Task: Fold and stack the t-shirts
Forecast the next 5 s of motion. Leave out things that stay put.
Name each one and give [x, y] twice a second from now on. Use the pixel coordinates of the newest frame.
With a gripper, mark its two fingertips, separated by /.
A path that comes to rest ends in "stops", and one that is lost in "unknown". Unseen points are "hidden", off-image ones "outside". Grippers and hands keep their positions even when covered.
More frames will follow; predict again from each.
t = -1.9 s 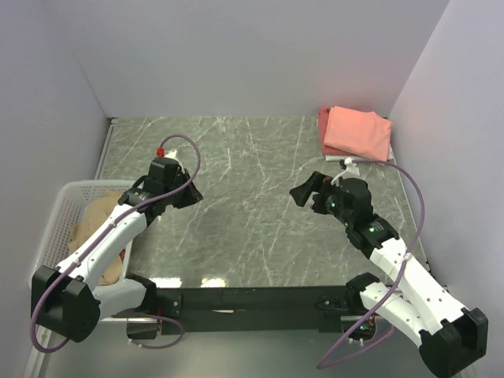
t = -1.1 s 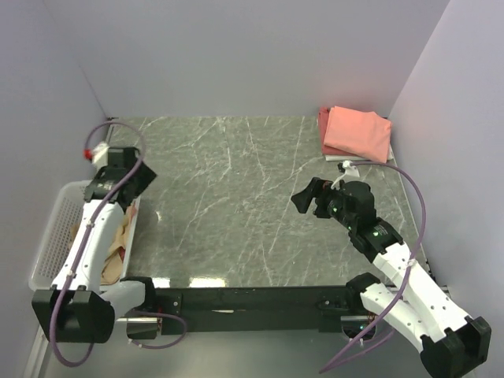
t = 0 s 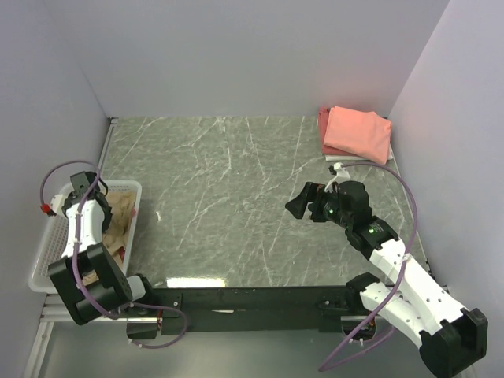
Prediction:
tan t-shirt: [100, 236] [98, 227] [130, 195] [209, 182] [265, 181] [269, 185] [269, 185] [269, 185] [271, 186] [270, 186] [258, 183]
robot's left gripper: [102, 228]/[102, 228] [76, 178]/[76, 178] [106, 87]/[106, 87] [198, 98]/[198, 98] [265, 165]/[276, 164] [210, 175]/[220, 170] [208, 191]/[218, 187] [211, 191]/[220, 187] [219, 197]/[230, 192] [234, 175]/[234, 175] [212, 169]/[212, 169]
robot's right gripper: [287, 204]/[307, 206] [285, 204]/[305, 206] [281, 190]/[301, 192] [285, 183]/[305, 185] [288, 185]/[309, 186] [266, 212]/[283, 210] [252, 206]/[268, 205] [267, 204]/[267, 204] [288, 189]/[288, 189] [293, 194]/[299, 195] [282, 200]/[293, 202]

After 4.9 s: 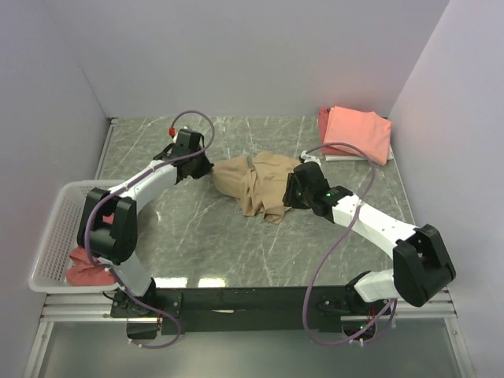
tan t-shirt: [258, 183] [258, 183] [256, 185] [258, 184] [251, 189] [245, 194] stops
robot's left gripper: [212, 170]/[212, 170] [213, 173]/[213, 173] [211, 172]/[211, 172] [186, 163]/[186, 163] [182, 132]/[182, 132] [178, 168]/[187, 161] [183, 250]/[193, 242] [196, 256]/[208, 248] [203, 252]/[211, 246] [195, 257]/[206, 248] [207, 246]/[208, 246]
robot's right gripper: [284, 199]/[293, 200] [260, 207]/[278, 205] [282, 205]/[282, 205] [349, 157]/[349, 157] [355, 149]/[355, 149] [338, 180]/[338, 180] [329, 192]/[329, 192] [326, 194]/[326, 194] stops

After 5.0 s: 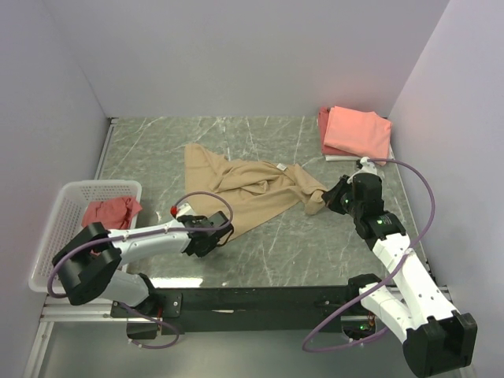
tan t-shirt: [245, 194] [248, 187] [240, 197] [248, 222] [247, 132] [245, 99] [245, 145] [246, 180] [247, 186] stops
robot's left gripper: [207, 246]/[207, 245] [187, 205]/[187, 205] [104, 151]/[104, 151] [127, 115]/[127, 115] [131, 48]/[131, 48] [120, 88]/[120, 88] [155, 199]/[155, 199] [153, 206]/[153, 206] [148, 211]/[148, 211] stops
robot's right gripper: [324, 195]/[324, 195] [324, 186]/[324, 186] [376, 159]/[376, 159] [375, 124]/[375, 124] [331, 50]/[331, 50] [341, 94]/[341, 94] [318, 215]/[320, 218] [325, 207]/[336, 218] [319, 228]/[328, 237] [305, 235]/[317, 239] [305, 239]/[319, 241]

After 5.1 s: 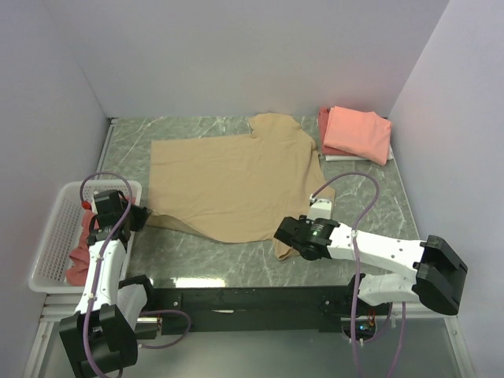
tan t-shirt: [247, 186] [247, 186] [247, 186] [247, 186] [247, 186] [247, 186] [247, 186] [246, 186] [245, 182] [244, 174] [243, 169]
robot's left gripper: [149, 211]/[149, 211] [150, 211]/[150, 211] [149, 213]/[149, 213] [143, 216]/[143, 216] [143, 217]/[143, 217] [143, 216]/[143, 216] [143, 217]/[143, 217] [143, 216]/[143, 216] [143, 211]/[143, 211] [146, 197]/[146, 197] [146, 189]/[146, 189]
robot's right gripper: [307, 240]/[321, 242] [309, 238]/[321, 241] [313, 240]/[313, 240] [306, 238]/[306, 238] [315, 238]/[322, 241] [309, 239]/[320, 242] [315, 244]/[315, 244] [304, 257]/[304, 257] [311, 208]/[311, 208] [318, 170]/[318, 170] [307, 154]/[307, 154]

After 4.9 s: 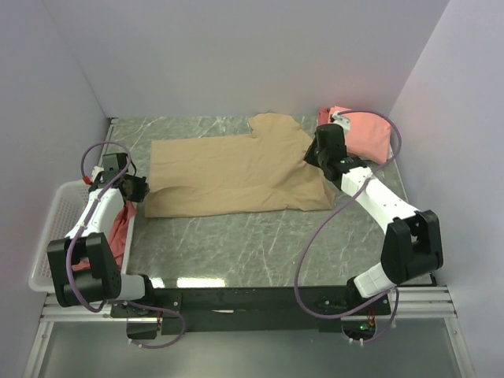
robot's left gripper: [146, 190]/[146, 190] [147, 187]/[147, 187] [144, 187]/[144, 187] [145, 187]/[145, 187] [140, 186]/[142, 176] [152, 195]/[156, 188] [156, 205]/[160, 198] [157, 204]/[161, 198] [154, 211]/[160, 200] [155, 224]/[161, 213] [152, 223]/[156, 213]
robot's right gripper: [309, 153]/[309, 153] [308, 149]/[308, 149] [309, 146]/[309, 146] [307, 145]/[307, 145] [296, 140]/[310, 145] [305, 172]/[319, 178] [325, 189]/[335, 197] [323, 201]/[333, 209] [327, 202]/[327, 203] stops

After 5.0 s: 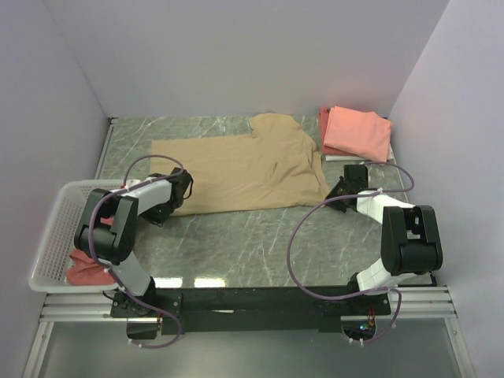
tan t-shirt: [243, 169] [245, 170] [256, 185] [259, 202] stops
robot's left gripper: [152, 223]/[156, 213] [157, 209]/[157, 209] [163, 221]/[163, 221] [158, 244]/[158, 244] [155, 235]/[164, 217] [164, 207]/[175, 193] [167, 195]/[177, 183] [167, 191]/[177, 181] [168, 192]/[178, 182] [169, 196]/[178, 186] [169, 197]/[178, 187]
robot's right gripper: [326, 202]/[326, 202] [328, 197]/[328, 197] [352, 211]/[352, 211] [352, 238]/[353, 242] [345, 219]/[360, 237] [307, 186]/[320, 191] [284, 190]/[291, 192] [287, 194]/[295, 196] [291, 201]/[292, 201] [287, 200]/[287, 200] [283, 200]/[283, 200]

